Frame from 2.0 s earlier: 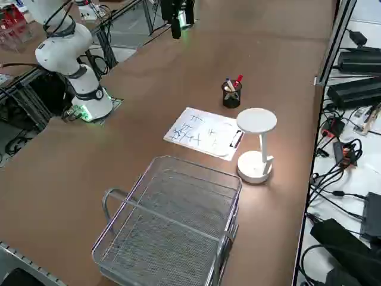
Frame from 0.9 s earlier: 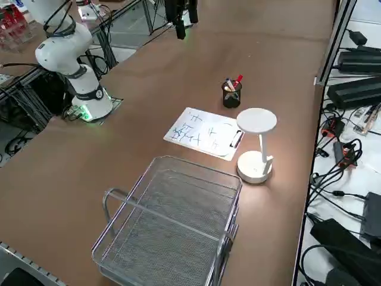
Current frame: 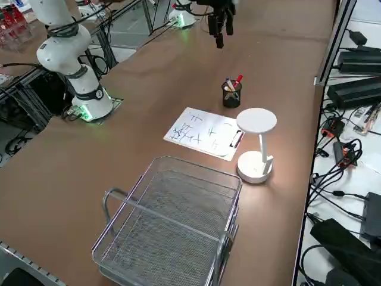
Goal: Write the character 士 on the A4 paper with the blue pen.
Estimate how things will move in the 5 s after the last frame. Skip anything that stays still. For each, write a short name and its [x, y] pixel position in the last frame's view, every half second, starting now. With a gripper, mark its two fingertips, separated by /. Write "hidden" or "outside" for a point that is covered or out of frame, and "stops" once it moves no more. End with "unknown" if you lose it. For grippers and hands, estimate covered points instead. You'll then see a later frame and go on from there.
gripper: [220, 48]/[230, 35] [222, 53]/[231, 42] [222, 65]/[229, 54] [223, 72]/[229, 62] [225, 77]/[230, 67] [225, 82]/[230, 72] [225, 85]/[230, 76] [225, 89]/[230, 80] [227, 90]/[231, 80] [228, 89]/[232, 80] [227, 91]/[230, 82]

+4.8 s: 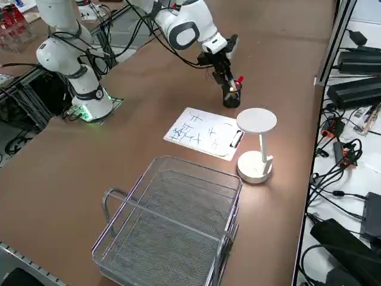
gripper: [228, 90]/[232, 81] [227, 89]/[229, 81] [227, 87]/[226, 80] [229, 84]/[225, 79] [231, 83]/[224, 81] [232, 82]/[225, 81] [236, 80]/[227, 80] [236, 81]/[227, 81] [236, 83]/[228, 83] stops

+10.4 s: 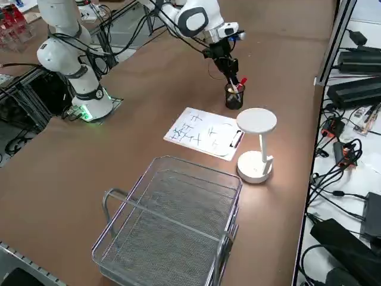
white pen with blue tip: [234, 86] [232, 77] [229, 68] [218, 86] [206, 104] [206, 112] [210, 117] [207, 117] [201, 116] [198, 116] [196, 118]
gripper: [235, 85]/[232, 84] [233, 74]/[231, 73] [229, 61]/[227, 59] [215, 76]/[215, 74] [202, 97]/[203, 94] [207, 108]/[208, 105] [209, 112]/[210, 109] [208, 108]/[209, 105] [199, 109]/[201, 106] [194, 113]/[196, 110] [194, 113]/[196, 110]

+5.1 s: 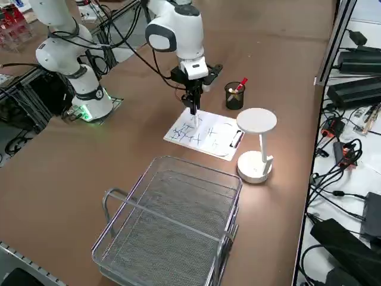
gripper: [194, 113]/[196, 110] [194, 114]/[196, 111] [193, 114]/[195, 111] [193, 114]/[195, 112] [195, 113]/[197, 110] [195, 112]/[198, 110] [197, 111]/[199, 108] [198, 110]/[200, 107] [199, 107]/[201, 104] [196, 113]/[198, 110] [195, 114]/[198, 112]

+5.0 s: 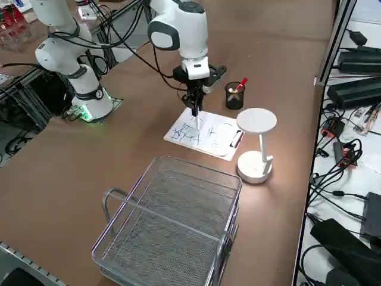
white pen with blue tip: [198, 120] [198, 121] [198, 121] [199, 121] [200, 121] [200, 120] [203, 118] [205, 116] [205, 115] stops
gripper: [195, 114]/[198, 112] [196, 113]/[199, 111] [196, 116]/[199, 113] [196, 117]/[199, 114] [196, 117]/[199, 114] [199, 116]/[201, 113] [201, 114]/[203, 111] [203, 111]/[206, 108] [204, 109]/[207, 106] [202, 107]/[204, 104] [200, 111]/[201, 108]

